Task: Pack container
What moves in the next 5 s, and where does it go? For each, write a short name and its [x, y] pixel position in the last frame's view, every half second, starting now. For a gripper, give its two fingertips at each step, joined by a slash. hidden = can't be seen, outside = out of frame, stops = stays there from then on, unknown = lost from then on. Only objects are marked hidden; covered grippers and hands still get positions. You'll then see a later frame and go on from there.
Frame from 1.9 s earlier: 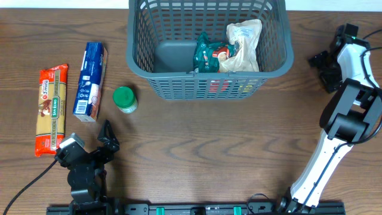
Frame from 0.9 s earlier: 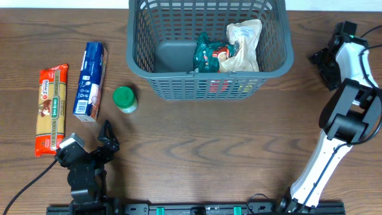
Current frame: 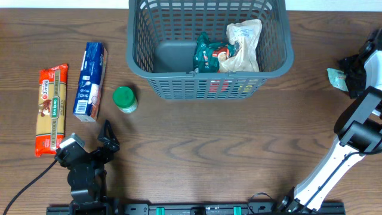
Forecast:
light teal packet: [340, 80] [339, 84] [339, 71] [317, 54] [281, 41] [259, 37] [258, 46] [257, 55] [257, 59] stops
robot's left gripper: [75, 140]/[102, 126] [75, 140]/[102, 126] [75, 140]/[102, 126] [75, 140]/[102, 126] [75, 140]/[102, 126] [75, 140]/[102, 126] [75, 140]/[102, 126] [75, 140]/[101, 125] [70, 136]/[98, 120] [54, 79]/[92, 71] [48, 82]/[82, 77]
robot's right gripper: [345, 71]/[354, 96] [342, 78]/[347, 95] [344, 84]/[344, 84] [345, 2]/[345, 2] [264, 22]/[264, 22] [240, 41]/[269, 42] [270, 17]/[306, 21] [340, 35]/[381, 51] [337, 43]/[379, 58] stops

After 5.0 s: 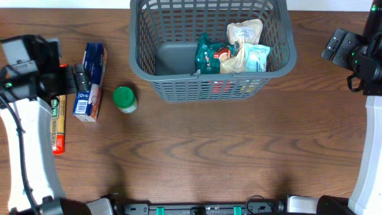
long blue tissue pack: [90, 82] [90, 82] [89, 81] hidden hidden [177, 17] [200, 48] [205, 59] [197, 76] [196, 79] [196, 79]
robot's left gripper: [48, 82]/[82, 77] [66, 86]/[95, 86] [80, 95]/[98, 94] [84, 85]/[86, 85] outside [176, 13]/[178, 16] [185, 55]/[186, 58] [189, 65]/[190, 68] [186, 34]/[200, 63] [83, 2]/[123, 8] [10, 74]/[49, 63]

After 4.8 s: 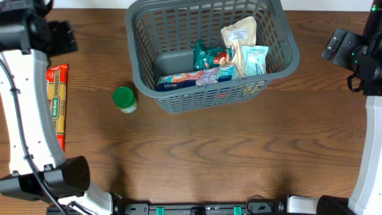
red and yellow spaghetti packet: [51, 110] [51, 110] [51, 110] [52, 108] [53, 106] [56, 102] [77, 66] [98, 30] [169, 29] [215, 51] [208, 64]
robot's left gripper: [19, 54]/[60, 45] [18, 108]/[52, 96] [23, 118]/[57, 114] [22, 113]/[54, 106] [40, 119]/[68, 112] [53, 111]/[54, 111] [42, 96]/[43, 96] outside [171, 25]/[172, 25] [208, 58]/[209, 58] [202, 45]/[219, 70]

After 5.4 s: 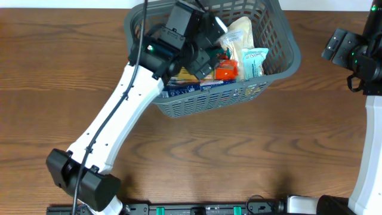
robot's left gripper: [187, 33]/[209, 59] [91, 39]/[129, 41] [58, 76]/[94, 67] [90, 98]/[119, 86] [103, 91]/[130, 78] [107, 98]/[133, 86] [110, 105]/[136, 94] [112, 106]/[137, 95] [112, 104]/[137, 93] [112, 104]/[137, 93] [120, 102]/[128, 98]

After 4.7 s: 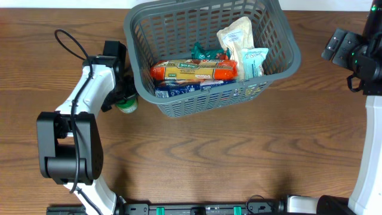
green-lidded jar: [125, 100] [128, 99] [128, 99] [128, 99] [128, 99] [128, 99] [127, 100] [114, 87] [93, 47] [113, 28] [158, 33]
robot's left gripper: [112, 106]/[137, 94] [120, 101]/[128, 98] [120, 101]/[129, 98] [117, 101]/[132, 97] [112, 103]/[136, 97] [118, 103]/[134, 99] [118, 103]/[134, 100] [103, 88]/[120, 84] [75, 50]/[96, 44] [115, 13]/[140, 14] [159, 20]/[180, 25]

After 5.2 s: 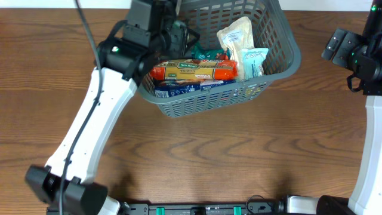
green-lidded jar: [177, 35] [175, 51] [167, 67] [163, 73] stops
robot's left gripper: [164, 30]/[184, 35] [167, 52]/[185, 56] [162, 51]/[190, 58] [161, 38]/[191, 45] [118, 8]/[161, 14] [36, 63]/[81, 51] [60, 64]/[61, 63] [51, 69]/[87, 59] [30, 72]/[65, 57] [35, 70]/[71, 58] [39, 68]/[75, 58]

